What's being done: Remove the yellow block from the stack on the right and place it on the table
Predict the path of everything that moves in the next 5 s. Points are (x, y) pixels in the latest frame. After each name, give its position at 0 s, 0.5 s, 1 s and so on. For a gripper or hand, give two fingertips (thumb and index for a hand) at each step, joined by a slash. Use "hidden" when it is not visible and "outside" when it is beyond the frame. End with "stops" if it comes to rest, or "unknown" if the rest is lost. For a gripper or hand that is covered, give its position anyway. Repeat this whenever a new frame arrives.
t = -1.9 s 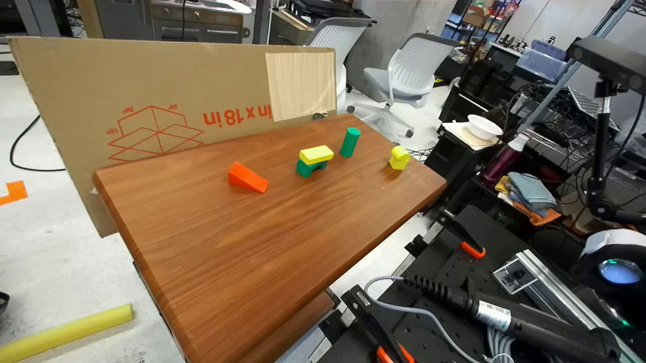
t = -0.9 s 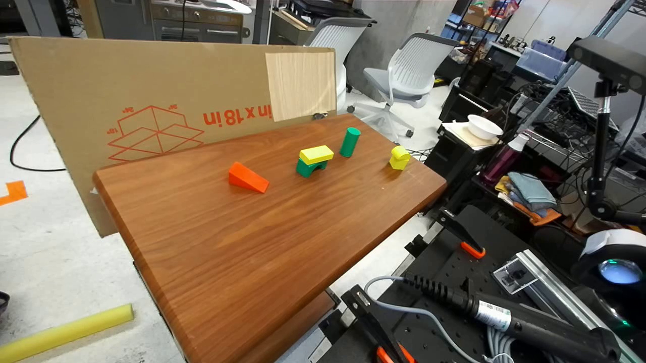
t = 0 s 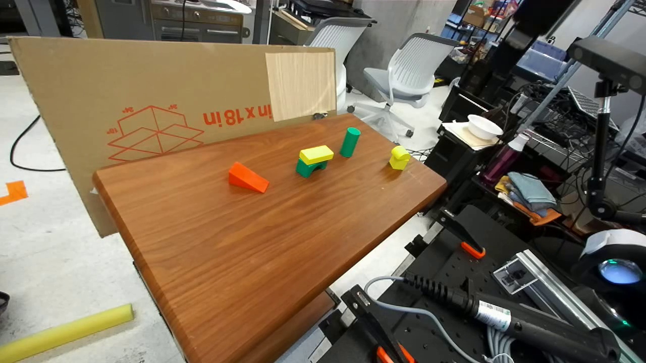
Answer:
human hand: outside (634, 163)/(632, 168) (632, 164)/(629, 170) (634, 166)/(631, 173) (636, 168)/(639, 179) (635, 170)/(642, 184) (636, 174)/(643, 188) (638, 175)/(640, 187) (639, 173)/(635, 184) outside outside
gripper: (522, 39)/(498, 66) (473, 97)/(451, 117) (423, 124)/(410, 146) (398, 126)/(394, 149) (399, 123)/(406, 147) (392, 132)/(406, 156) (386, 142)/(401, 166) (391, 142)/(407, 166) (393, 141)/(408, 165) (380, 137)/(396, 161) (388, 135)/(405, 159)

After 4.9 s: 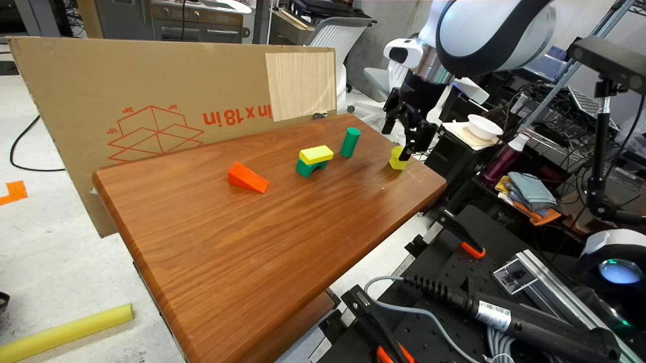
yellow half-cylinder block: (400, 153) (400, 153) (400, 153) (400, 153) (401, 154) (401, 155) (387, 155) (368, 167) (358, 188) (355, 195) (353, 203)
human hand: outside (643, 178)/(640, 186) (639, 175)/(637, 186) (636, 173)/(642, 186) outside outside outside outside (641, 195)/(637, 204) outside outside
gripper: (386, 135)/(403, 159) (400, 138)/(417, 162) (407, 141)/(424, 165) (401, 143)/(416, 166) (403, 152)/(410, 163) (404, 153)/(409, 161) (388, 151)/(393, 161) (371, 162)/(371, 171) (361, 192)/(360, 204) (359, 197)/(357, 216) (366, 171)/(356, 201)

